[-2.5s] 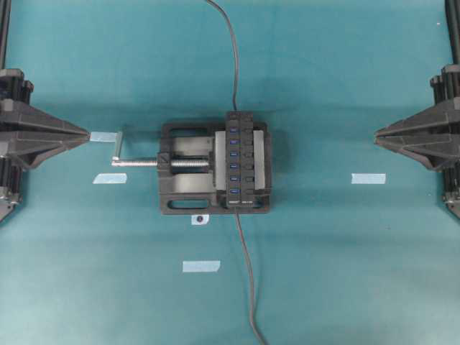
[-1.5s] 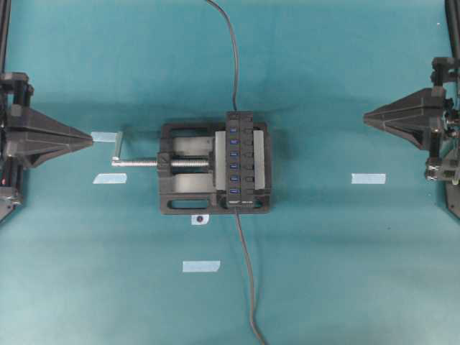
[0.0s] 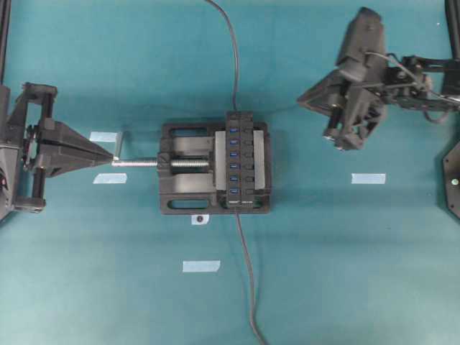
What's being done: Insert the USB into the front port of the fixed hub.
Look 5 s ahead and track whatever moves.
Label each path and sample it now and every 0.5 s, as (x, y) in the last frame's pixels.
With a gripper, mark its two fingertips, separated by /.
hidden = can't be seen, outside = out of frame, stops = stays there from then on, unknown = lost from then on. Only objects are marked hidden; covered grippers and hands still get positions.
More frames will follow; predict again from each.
robot's right gripper: (299, 97)/(299, 97) (272, 99)/(272, 99) (255, 110)/(255, 110) (249, 115)/(249, 115) (242, 131)/(250, 98) (232, 132)/(242, 92) (228, 128)/(236, 96) (228, 124)/(233, 104) (228, 121)/(231, 109) (230, 116)/(231, 113) (231, 115)/(232, 112)

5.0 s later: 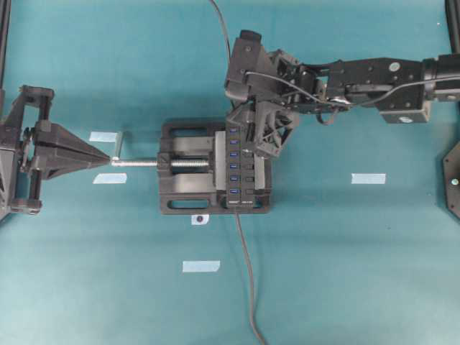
black USB plug with cable: (233, 116) (238, 129) (241, 141) (239, 162) (236, 177) (234, 187) stops
robot's right gripper: (230, 115)/(231, 112) (235, 131)/(236, 128) (239, 139)/(240, 136) (237, 159)/(237, 156) (234, 171)/(234, 169) (230, 183)/(230, 180) (229, 184)/(230, 181) (230, 180)/(230, 178) (230, 181)/(231, 178) (230, 182)/(231, 179) (236, 184)/(237, 181)

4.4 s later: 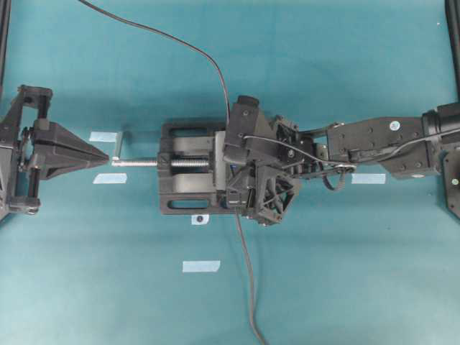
robot's right gripper: (230, 181)/(230, 178) (233, 183)/(234, 180) (238, 182)/(239, 180) (237, 182)/(238, 179) (233, 184)/(234, 181) (234, 187)/(234, 184) (234, 188)/(235, 186) (234, 189)/(235, 184) (228, 207)/(237, 170) (231, 204)/(240, 167) (235, 198)/(243, 160)

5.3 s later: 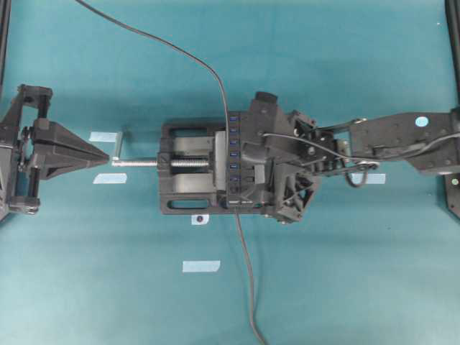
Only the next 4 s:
robot's right gripper: (242, 196)/(250, 158) (253, 194)/(259, 154) (258, 193)/(263, 153) (265, 194)/(269, 154) (266, 195)/(270, 155) (265, 197)/(268, 157) stops

